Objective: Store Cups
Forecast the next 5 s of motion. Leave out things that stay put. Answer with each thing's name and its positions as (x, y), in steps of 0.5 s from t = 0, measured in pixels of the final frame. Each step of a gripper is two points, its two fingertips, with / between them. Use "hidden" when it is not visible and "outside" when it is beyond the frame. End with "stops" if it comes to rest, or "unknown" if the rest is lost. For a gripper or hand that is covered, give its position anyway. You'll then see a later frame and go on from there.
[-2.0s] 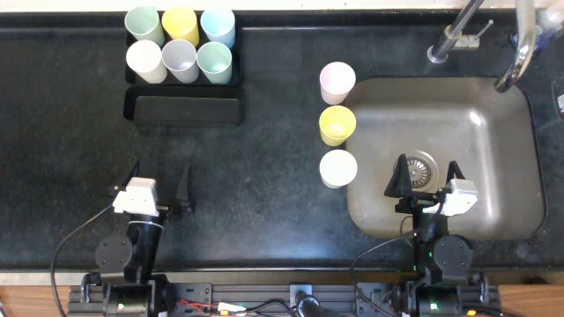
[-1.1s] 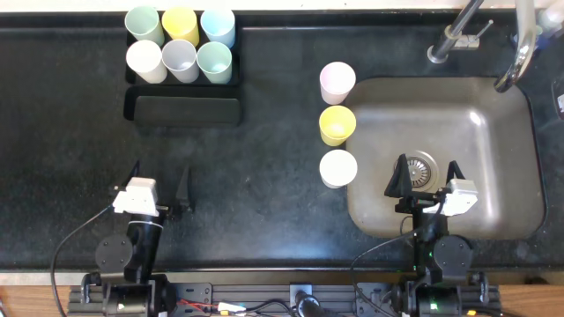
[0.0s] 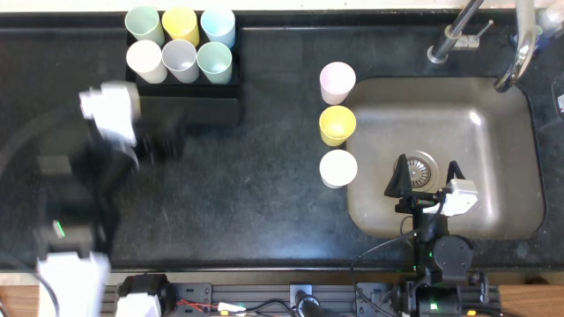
pink cup: (337, 83) (337, 83) (337, 83) (326, 76) (316, 69) (258, 76) (129, 106) (126, 94) (137, 86) (137, 89) (139, 93)
robot's left gripper: (135, 105)/(182, 112) (269, 41)/(317, 35) (301, 58)/(346, 54) (297, 75)/(339, 70) (315, 78)/(316, 78) (212, 41)/(212, 41) (108, 120)/(109, 119) (108, 107)/(109, 106) (119, 99)/(120, 98) (121, 101)/(121, 100) (124, 105)/(125, 105)

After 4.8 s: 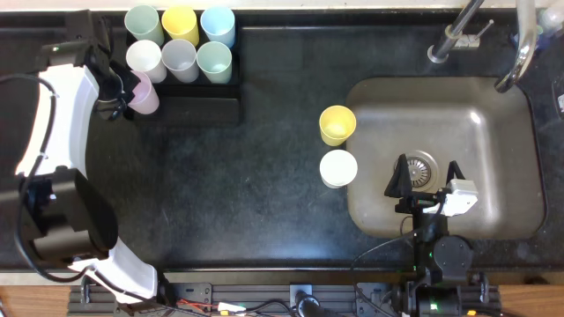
yellow cup: (337, 125) (337, 125) (337, 125) (337, 125) (337, 125) (334, 124) (283, 97) (197, 79) (166, 77) (174, 83) (176, 90)
robot's left gripper: (122, 103)/(123, 102) (125, 105)/(126, 104) (107, 121)/(134, 87) (253, 103)/(298, 91) (302, 125)/(347, 122) (292, 129)/(331, 122) (298, 110)/(299, 110) (146, 84)/(147, 84) (151, 91)/(151, 90) (161, 100)/(162, 100) (165, 104)/(165, 103)

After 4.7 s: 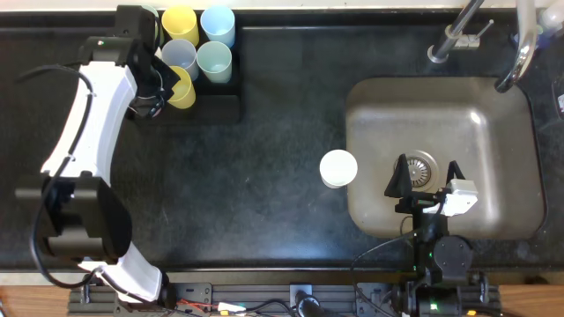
robot's left gripper: (161, 99)/(162, 98) (165, 104)/(165, 104) (160, 114)/(173, 100) (128, 115)/(162, 81) (127, 155)/(167, 141) (135, 164)/(181, 163) stops
robot's right gripper: (406, 157)/(454, 163) (406, 157)/(454, 163) (406, 157)/(454, 163) (406, 157)/(454, 163) (406, 157)/(454, 163) (406, 157)/(454, 163) (406, 157)/(454, 163) (406, 157)/(454, 163) (406, 157)/(454, 163) (422, 159)/(478, 166) (378, 153)/(430, 140)

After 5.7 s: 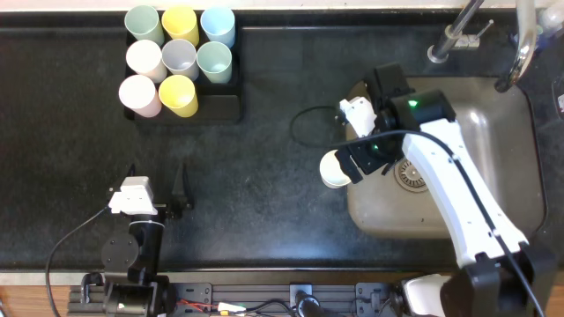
white cup: (337, 169) (337, 169) (337, 170) (256, 62) (239, 77) (222, 92) (223, 95) stops
robot's right gripper: (349, 173)/(384, 147) (343, 170)/(375, 146) (354, 163)/(354, 163) (277, 53)/(277, 53) (246, 69)/(246, 69) (241, 87)/(241, 87) (238, 85)/(239, 85) (241, 94)/(241, 94) (231, 104)/(252, 87) (230, 104)/(261, 77) (297, 26)/outside

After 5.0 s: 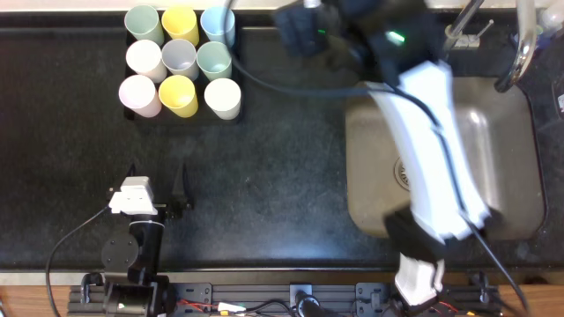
robot's right gripper: (297, 26)/outside (429, 113)/(490, 121) (444, 176)/(494, 197) (420, 191)/(468, 207) (422, 183)/(469, 200) (434, 150)/(481, 166) (426, 155)/(472, 170) (426, 155)/(472, 170) (426, 155)/(472, 170) (397, 158)/(443, 161) (396, 158)/(442, 161)

